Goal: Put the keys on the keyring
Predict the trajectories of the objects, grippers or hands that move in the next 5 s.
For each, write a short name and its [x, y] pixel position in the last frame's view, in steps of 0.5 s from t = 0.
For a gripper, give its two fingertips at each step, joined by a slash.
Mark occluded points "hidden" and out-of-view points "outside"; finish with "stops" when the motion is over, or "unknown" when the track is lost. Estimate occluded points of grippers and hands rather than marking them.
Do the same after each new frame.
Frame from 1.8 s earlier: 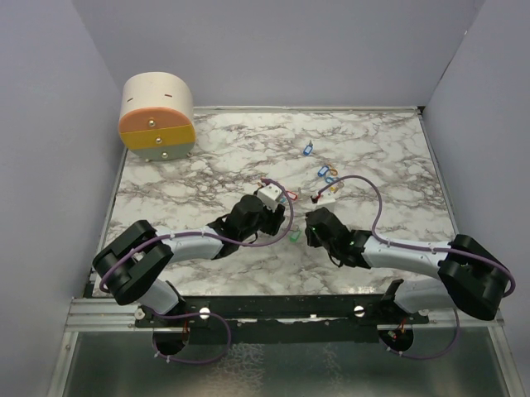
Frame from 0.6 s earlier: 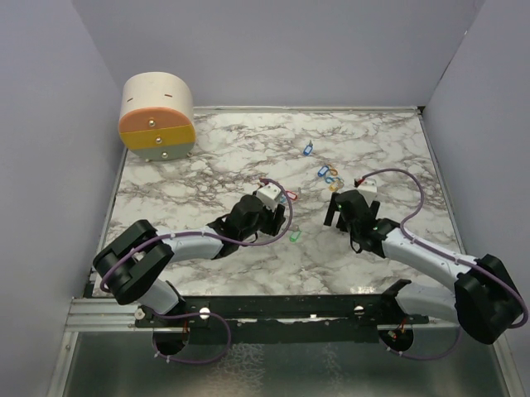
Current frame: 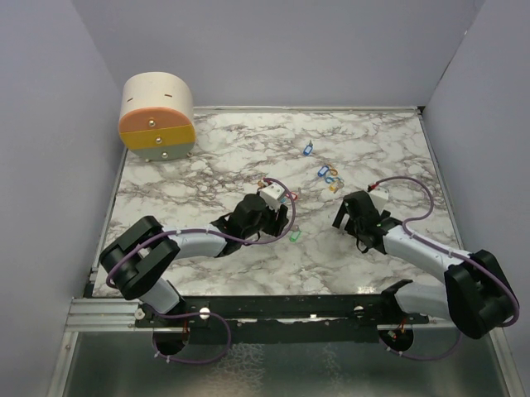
red S-shaped keyring clip: hidden hidden hidden hidden hidden [347, 233] [347, 233] [346, 232] [334, 226] [316, 229] [305, 230]
robot's right gripper: [340, 220]/[365, 230] [334, 223]/[359, 233] [334, 224]/[358, 233] [339, 227]/[354, 233] [341, 228]/[354, 233] [343, 225]/[356, 231] [350, 228]/[352, 229] [350, 227]/[352, 228] [339, 218]/[340, 218] [314, 228]/[315, 228] [306, 227]/[307, 227]

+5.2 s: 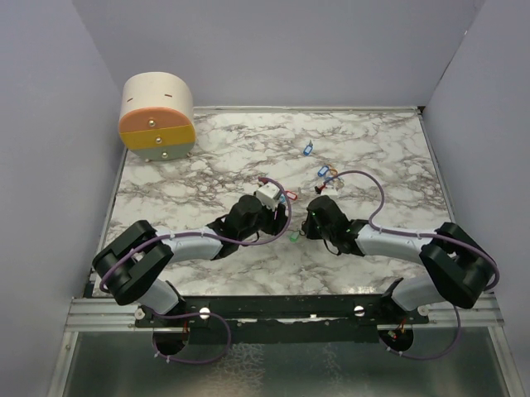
key with green tag: [296, 234] [296, 234] [296, 235] [299, 233] [300, 219] [304, 206] [305, 205] [308, 205] [311, 206] [313, 209] [316, 216]
red S-shaped keyring clip: [303, 229] [303, 228] [303, 227] [306, 222] [306, 206] [307, 197] [308, 196] [310, 196] [314, 193] [316, 194] [318, 200]
robot's right gripper: [304, 227]/[305, 227] [304, 226]/[305, 226] [305, 225]/[306, 225] [307, 220]/[309, 220] [307, 204]/[308, 204] [307, 195]/[308, 195] [308, 196]/[309, 196] [310, 195]/[311, 195] [315, 192]/[317, 192] [317, 191]/[320, 192] [319, 192]/[325, 193]

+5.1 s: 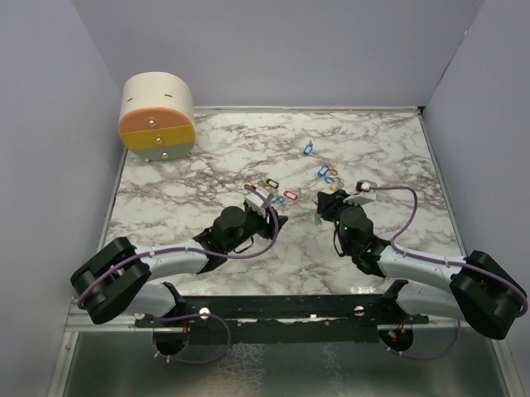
key with green tag: [317, 218] [316, 219] [315, 221] [316, 221] hidden hidden hidden [306, 168] stops
red S-shaped keyring clip: [318, 201] [307, 214] [306, 215] [306, 215] hidden hidden hidden [297, 166] stops
robot's left gripper: [275, 208]/[287, 217] [274, 208]/[286, 217] [273, 207]/[286, 216] [273, 207]/[285, 216] [272, 207]/[285, 216] [272, 208]/[285, 216] [272, 207]/[284, 216] [265, 205]/[280, 213] [262, 203]/[278, 212] stops
robot's right gripper: [320, 192]/[326, 194] [320, 192]/[331, 196] [305, 198]/[317, 200] [310, 206]/[319, 207] [314, 207]/[315, 207] [320, 195]/[320, 195] [316, 165]/[316, 165] [306, 158]/[312, 158] [309, 134]/[319, 136] [305, 143]/[315, 144] [305, 143]/[311, 143]

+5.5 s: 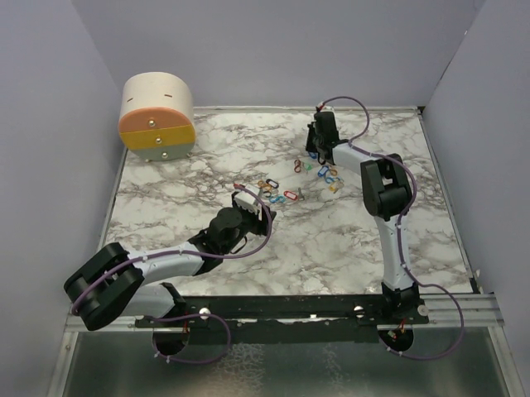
key with blue tag: [312, 153] hidden hidden hidden hidden hidden hidden hidden [307, 156] [312, 170] [317, 176]
robot's left gripper: [259, 203]/[276, 212] [259, 203]/[276, 212] [259, 204]/[276, 212] [259, 203]/[276, 212] [259, 203]/[276, 212] [259, 204]/[276, 212] [259, 204]/[276, 212] [259, 204]/[276, 212] [259, 203]/[276, 211] [260, 200]/[278, 206] [265, 196]/[282, 200]
robot's right gripper: [308, 145]/[309, 145] [308, 150]/[312, 150] [308, 152]/[316, 153] [301, 152]/[306, 152] [302, 152]/[306, 152] [302, 155]/[307, 156] [304, 157]/[306, 157] [309, 159]/[310, 159] [306, 147]/[306, 147] [309, 164]/[310, 164] [317, 166]/[318, 166]

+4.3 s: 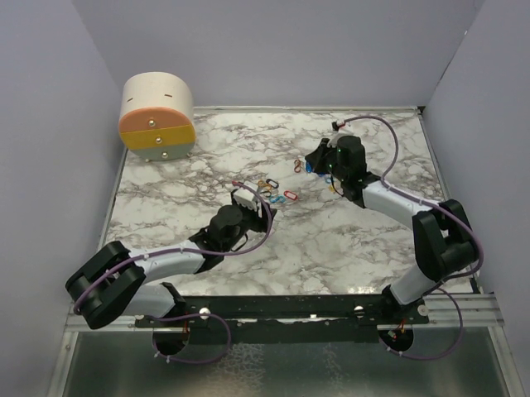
key with blue tag: [309, 166] [316, 176] [318, 175] [319, 175] [319, 176] stops
robot's left gripper: [259, 202]/[276, 209] [264, 198]/[281, 203] [267, 202]/[284, 205] [273, 194]/[290, 197] [266, 185]/[283, 185] [257, 193]/[273, 193] [242, 193]/[260, 192] [233, 194]/[257, 195] [236, 190]/[259, 193] [238, 190]/[257, 192] [240, 190]/[253, 192]
robot's right gripper: [306, 157]/[307, 157] [314, 169]/[315, 169] [318, 166]/[319, 166] [319, 167]/[319, 167] [319, 167]/[320, 167] [318, 169]/[319, 169] stops

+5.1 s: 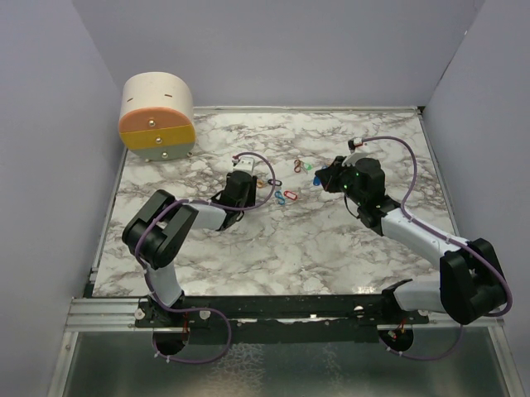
key with blue tag: [316, 179] [316, 179] [314, 181] [305, 182] [296, 186] [295, 188] [292, 190] [291, 190] stops
black S-shaped keyring clip: hidden hidden [254, 189] [275, 186] [283, 179] [284, 179] [287, 181] stops
robot's left gripper: [240, 191]/[251, 192] [245, 192]/[246, 192] [252, 190]/[252, 190] [274, 188]/[275, 189] [281, 180]/[282, 180] [282, 180]/[283, 180] [285, 182]/[285, 182] [287, 182]/[287, 182] [286, 184]/[286, 184] stops
robot's right gripper: [316, 172]/[317, 172] [316, 172]/[317, 172] [313, 175]/[314, 174] [304, 174]/[304, 174] [296, 180]/[297, 180] [294, 183]/[295, 183] [289, 184]/[290, 184] [289, 184]/[289, 184] [289, 184]/[290, 183] stops

